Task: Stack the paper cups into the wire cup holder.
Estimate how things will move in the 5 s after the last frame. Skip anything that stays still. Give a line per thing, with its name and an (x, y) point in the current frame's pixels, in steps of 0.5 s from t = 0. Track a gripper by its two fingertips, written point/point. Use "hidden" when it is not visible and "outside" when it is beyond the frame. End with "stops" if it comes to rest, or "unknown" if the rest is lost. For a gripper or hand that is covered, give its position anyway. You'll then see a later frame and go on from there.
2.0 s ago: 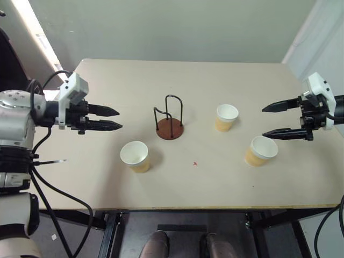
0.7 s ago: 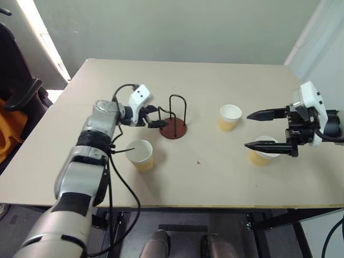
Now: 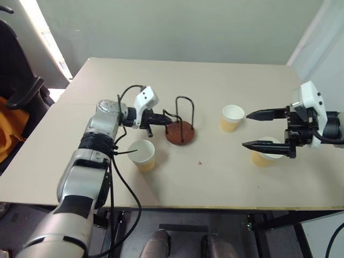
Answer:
wire cup holder with wooden base: (180, 124) (204, 150) (211, 159) (211, 162) (211, 162) (207, 161) (205, 159) (203, 159) (202, 159) stops
yellow paper cup: (266, 152) (269, 153) (268, 153) (269, 153) (270, 152) (267, 148) (264, 145) (236, 141) (213, 137) (200, 154) (200, 155)
yellow paper cup: (232, 118) (234, 119) (234, 119) (235, 119) (234, 118) (229, 117) (226, 116) (224, 116) (223, 116) stops
yellow paper cup: (142, 156) (145, 155) (145, 155) (145, 155) (145, 156) (142, 157) (140, 157) (137, 158) (135, 159) (134, 157) (132, 159)
left gripper: (171, 119)/(173, 122) (195, 141)/(196, 144) (204, 149)/(204, 152) (201, 140)/(199, 149) (189, 116)/(183, 139) (173, 113)/(170, 139) (160, 114)/(161, 143) (157, 116)/(158, 145) (153, 116)/(154, 146) (156, 110)/(161, 135) (166, 101)/(176, 123)
right gripper: (246, 117)/(242, 144) (246, 140)/(247, 168) (245, 151)/(247, 181) (255, 148)/(255, 177) (276, 136)/(273, 162) (272, 140)/(269, 156) (269, 145)/(266, 150) (243, 142)/(242, 148) (221, 141)/(221, 147) (213, 101)/(224, 127) (222, 111)/(221, 125)

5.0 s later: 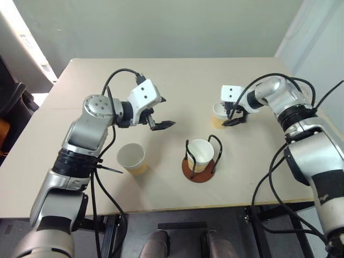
wire cup holder with wooden base: (200, 160) (200, 160) (200, 160) (199, 157) (199, 157) (200, 157) (200, 157) (204, 158) (207, 159) (213, 163) (214, 163)
yellow paper cup: (200, 155) (200, 155) (200, 155) (198, 153) (198, 154) (200, 155) (200, 155) (203, 156) (207, 156) (214, 161) (215, 161)
yellow paper cup: (221, 116) (219, 114) (216, 113) (206, 130) (199, 150) (201, 150) (201, 150) (204, 151) (209, 152) (216, 156) (217, 157)
yellow paper cup: (132, 159) (132, 159) (132, 160) (134, 156) (134, 156) (134, 156) (132, 156) (160, 137) (194, 115) (216, 131) (217, 139)
left gripper: (166, 101)/(176, 123) (165, 107)/(170, 132) (164, 116)/(163, 145) (159, 130)/(156, 159) (154, 128)/(151, 155) (137, 131)/(132, 152) (144, 140)/(139, 149) (171, 121)/(170, 129) (204, 99)/(205, 106) (230, 117)/(228, 124) (232, 126)/(229, 133)
right gripper: (222, 111)/(221, 125) (223, 114)/(221, 125) (224, 116)/(221, 125) (212, 134)/(211, 142) (202, 130)/(217, 153) (182, 110)/(179, 139) (190, 110)/(186, 140) (242, 124)/(235, 155) (305, 141)/(295, 173) (292, 139)/(282, 174) (291, 140)/(280, 173)

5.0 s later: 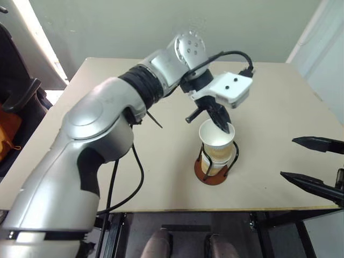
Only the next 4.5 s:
wire cup holder with wooden base: (214, 163) (214, 163) (211, 163) (207, 161) (203, 161) stops
yellow paper cup: (215, 161) (216, 161) (212, 160) (207, 159) (203, 158) stops
yellow paper cup: (217, 157) (217, 157) (213, 156) (208, 155) (204, 154) stops
yellow paper cup: (217, 139) (219, 152) (214, 151) (209, 150) (204, 149) stops
left gripper: (232, 126)/(229, 133) (241, 127)/(219, 147) (166, 122)/(158, 144) (104, 117)/(110, 138) (113, 138)/(121, 155) (120, 134)/(130, 151) (124, 132)/(135, 148) (127, 131)/(138, 146) stops
right gripper: (291, 140)/(280, 173) (291, 138)/(279, 170) (279, 133)/(272, 160) (273, 125)/(269, 151) (269, 125)/(266, 149) (265, 126)/(261, 149) (262, 127)/(256, 149) (258, 127)/(252, 149) (258, 126)/(253, 149) (259, 125)/(253, 147)

